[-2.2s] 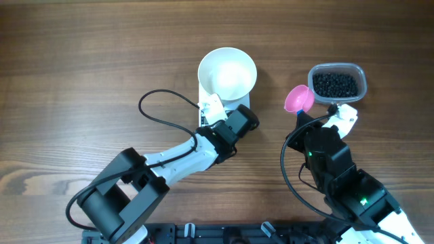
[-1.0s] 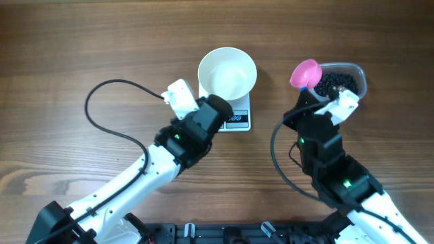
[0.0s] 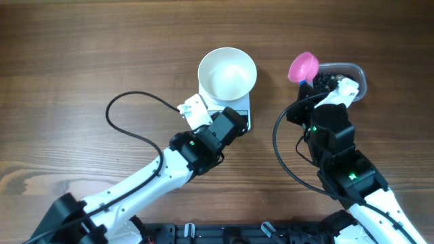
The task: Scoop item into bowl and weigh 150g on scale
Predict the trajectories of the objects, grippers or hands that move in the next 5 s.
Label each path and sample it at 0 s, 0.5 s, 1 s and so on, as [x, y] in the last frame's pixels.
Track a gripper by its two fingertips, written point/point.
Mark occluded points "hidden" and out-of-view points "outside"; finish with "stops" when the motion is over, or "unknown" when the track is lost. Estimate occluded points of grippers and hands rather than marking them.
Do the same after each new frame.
pink scoop with blue handle: [303, 71] [300, 75] [296, 78] [293, 82] [293, 82] [293, 83] [293, 85] [296, 85] [298, 84] [300, 82] [304, 78]
robot's left gripper: [213, 122]/[213, 122] [221, 123]/[221, 123] [226, 122]/[226, 122] [230, 118]/[230, 118] [229, 117]/[229, 117] [227, 116]/[227, 116] [231, 117]/[231, 117] [231, 120]/[231, 120] [230, 120]/[230, 120] [228, 119]/[228, 119] [207, 107]/[210, 106]
robot's right gripper: [304, 86]/[304, 86] [295, 94]/[295, 94] [295, 94]/[296, 94] [296, 94]/[296, 94] [296, 94]/[296, 94] [296, 97]/[296, 97] [295, 97]/[296, 97] [299, 96]/[300, 96] [299, 96]/[300, 96] [301, 96]/[302, 96] [305, 91]/[305, 91]

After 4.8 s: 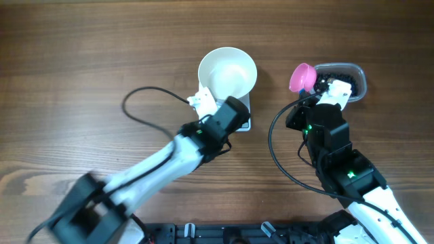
pink scoop with blue handle: [302, 81] [307, 75] [307, 77] [303, 84] [301, 87] [299, 82] [298, 77] [295, 77] [292, 78] [295, 86] [297, 90]
robot's left gripper: [225, 115]/[225, 115] [153, 97]/[162, 90] [123, 115]/[155, 95] [102, 119]/[138, 102] [101, 119]/[138, 102] [101, 119]/[138, 102] [110, 105]/[147, 90] [131, 97]/[168, 107] [132, 103]/[167, 121] [135, 105]/[167, 131] [135, 105]/[167, 131]
robot's right gripper: [303, 93]/[304, 93] [307, 89]/[308, 89] [307, 89]/[308, 89] [302, 98]/[303, 98] [301, 98]/[302, 99] [301, 96]/[302, 97] [299, 88]/[300, 88] [299, 88]/[300, 89] [293, 91]/[294, 91] [299, 99]/[299, 99] [299, 102]/[300, 102]

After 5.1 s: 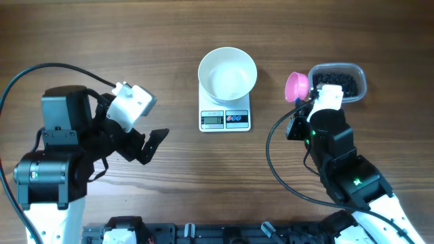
pink scoop with blue handle: [297, 90] [311, 118] [311, 130] [311, 127] [318, 116] [326, 106] [334, 96] [330, 92] [335, 85] hidden hidden
robot's right gripper: [299, 103]/[300, 103] [314, 127]/[315, 127] [313, 139]/[314, 139] [305, 133]/[305, 134] [306, 126]/[306, 127] [331, 113]/[332, 113] [336, 101]/[337, 101] [332, 99]/[333, 99] [334, 98]/[335, 98] [333, 87]/[334, 87] [341, 84]/[341, 84]

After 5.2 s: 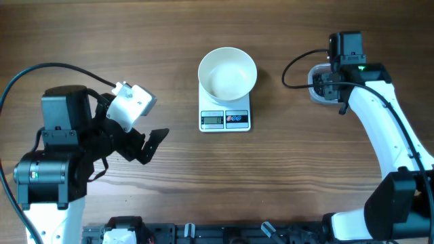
robot's right gripper: [346, 84]/[347, 84] [339, 86]/[340, 86] [340, 87]/[340, 87] [343, 91]/[344, 91] [342, 91]/[343, 91] [342, 91]/[342, 91] [342, 91]/[342, 92] [342, 91]/[343, 91] [340, 92]/[340, 92] [337, 92]/[338, 92] [332, 91]/[332, 91]

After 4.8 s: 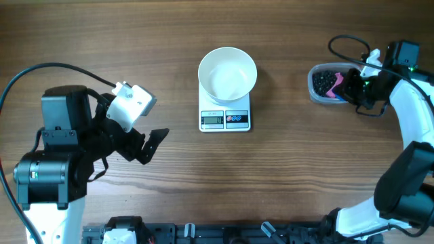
pink scoop with blue handle: [336, 87] [336, 88] [339, 87] [349, 87] [351, 83] [349, 75] [333, 66] [285, 54] [252, 53] [241, 61] [236, 67]
robot's right gripper: [334, 90]/[335, 91] [332, 91]/[332, 91] [341, 92]/[341, 93] [354, 95]/[354, 95] [357, 91]/[357, 92] [355, 84]/[355, 84] [340, 76]/[340, 76] [291, 64]/[291, 64] [261, 65]/[261, 65] [246, 72]/[246, 72] [245, 78]/[245, 78]

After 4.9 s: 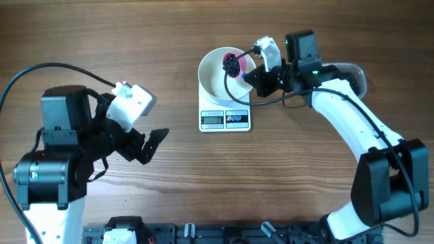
pink scoop with blue handle: [237, 67] [234, 65] [231, 64] hidden hidden hidden hidden hidden hidden hidden [334, 88]
robot's right gripper: [246, 77]/[246, 77] [240, 80]/[240, 80] [243, 74]/[244, 74] [249, 75]/[249, 75] [281, 56]/[281, 56] [352, 84]/[353, 83] [341, 90]/[342, 89] [343, 88]/[343, 88] [329, 91]/[330, 91] [334, 94]/[334, 94] [335, 96]/[335, 96]

